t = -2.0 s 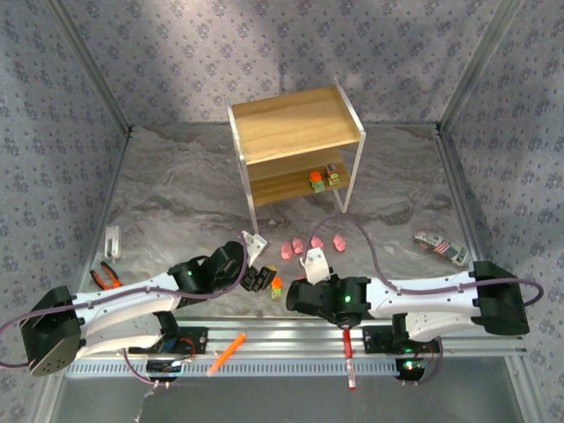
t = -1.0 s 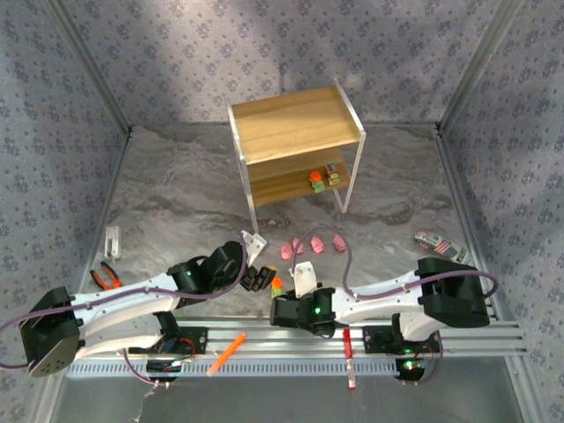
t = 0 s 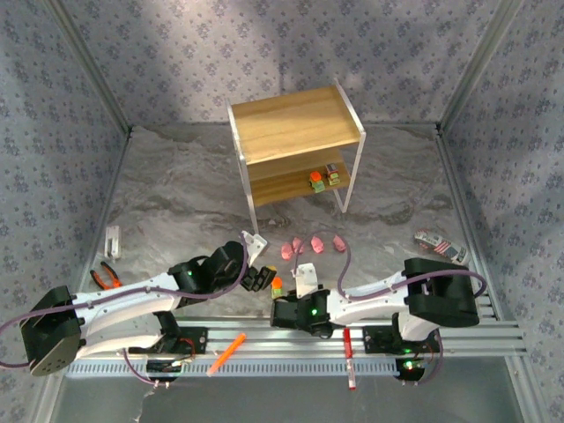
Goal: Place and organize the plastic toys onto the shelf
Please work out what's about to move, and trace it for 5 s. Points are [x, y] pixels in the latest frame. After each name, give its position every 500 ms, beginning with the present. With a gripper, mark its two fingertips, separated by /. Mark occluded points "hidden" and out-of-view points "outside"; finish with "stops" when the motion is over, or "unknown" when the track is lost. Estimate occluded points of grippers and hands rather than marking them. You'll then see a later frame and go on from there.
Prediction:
robot's right gripper: [297, 291]/[311, 288] [297, 291]/[310, 288] [298, 291]/[309, 289] [299, 291]/[309, 289] [302, 289]/[309, 288] [302, 280]/[308, 279] [306, 256]/[312, 255] [305, 230]/[311, 228] [299, 208]/[306, 206] [296, 200]/[302, 198] [294, 189]/[299, 188]

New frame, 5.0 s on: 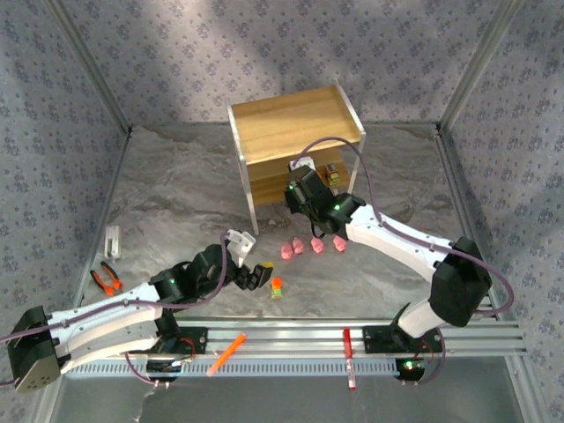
robot's right gripper: [294, 189]/[299, 188] [294, 187]/[299, 186] [295, 188]/[301, 187] [296, 187]/[303, 186] [294, 187]/[303, 185] [293, 187]/[303, 185] [292, 187]/[304, 185] [291, 187]/[305, 184] [290, 189]/[305, 186] [290, 191]/[306, 187] [294, 205]/[310, 200]

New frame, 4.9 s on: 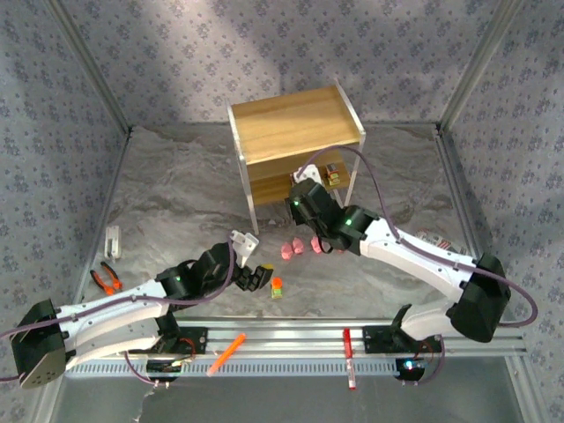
robot's right gripper: [293, 199]/[309, 194] [292, 230]/[308, 225] [288, 263]/[303, 258] [278, 285]/[293, 280] [274, 296]/[287, 292] [274, 296]/[287, 293] [273, 293]/[286, 292] [271, 293]/[284, 292] stops

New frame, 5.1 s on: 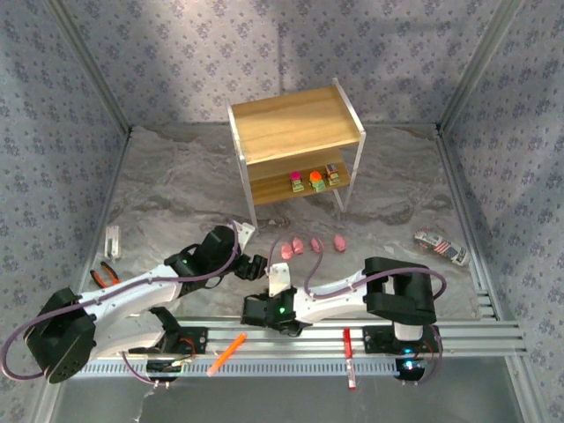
robot's left gripper: [246, 249]/[267, 260] [249, 251]/[269, 262] [257, 253]/[276, 266] [255, 251]/[274, 265] [249, 246]/[269, 260] [244, 243]/[265, 256] stops
robot's right gripper: [274, 290]/[282, 289] [287, 284]/[295, 283] [299, 267]/[308, 267] [297, 248]/[305, 247] [288, 227]/[296, 226] [278, 211]/[287, 209] [276, 200]/[284, 198] [275, 195]/[284, 193] [274, 194]/[283, 192] stops

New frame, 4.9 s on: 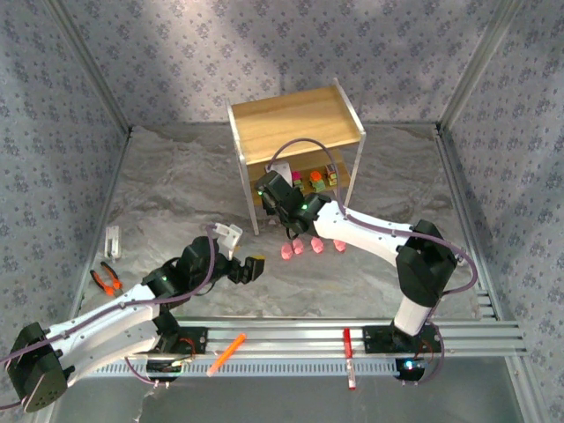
robot's left gripper: [242, 245]/[264, 258] [242, 245]/[264, 258] [242, 245]/[264, 258] [243, 248]/[265, 261] [248, 253]/[268, 267] [258, 256]/[278, 272] stops
robot's right gripper: [272, 192]/[283, 190] [271, 191]/[283, 189] [270, 191]/[284, 188] [273, 194]/[287, 191] [291, 212]/[305, 209] [317, 228]/[331, 225] [343, 238]/[356, 238] [345, 246]/[358, 246] [338, 248]/[353, 248] stops

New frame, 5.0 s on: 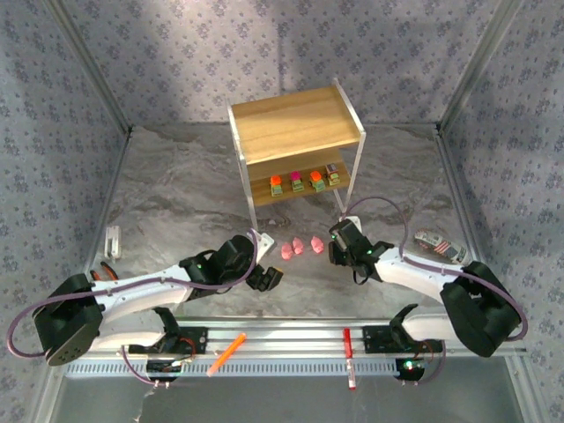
pink toy pig: hidden hidden hidden hidden hidden hidden hidden hidden hidden [334, 176] [322, 141]
robot's left gripper: [260, 255]/[280, 271] [260, 255]/[280, 271] [260, 255]/[280, 272] [260, 255]/[279, 272] [260, 255]/[279, 272] [260, 255]/[279, 271] [260, 255]/[279, 271] [259, 250]/[279, 266] [253, 247]/[274, 263] [249, 246]/[271, 262] [249, 245]/[270, 261]
robot's right gripper: [335, 249]/[351, 248] [333, 245]/[348, 244] [333, 245]/[348, 244] [334, 246]/[347, 245] [335, 246]/[346, 245] [336, 245]/[345, 245] [339, 243]/[346, 242] [337, 230]/[344, 229] [333, 212]/[341, 210] [335, 185]/[344, 184] [324, 150]/[334, 148]

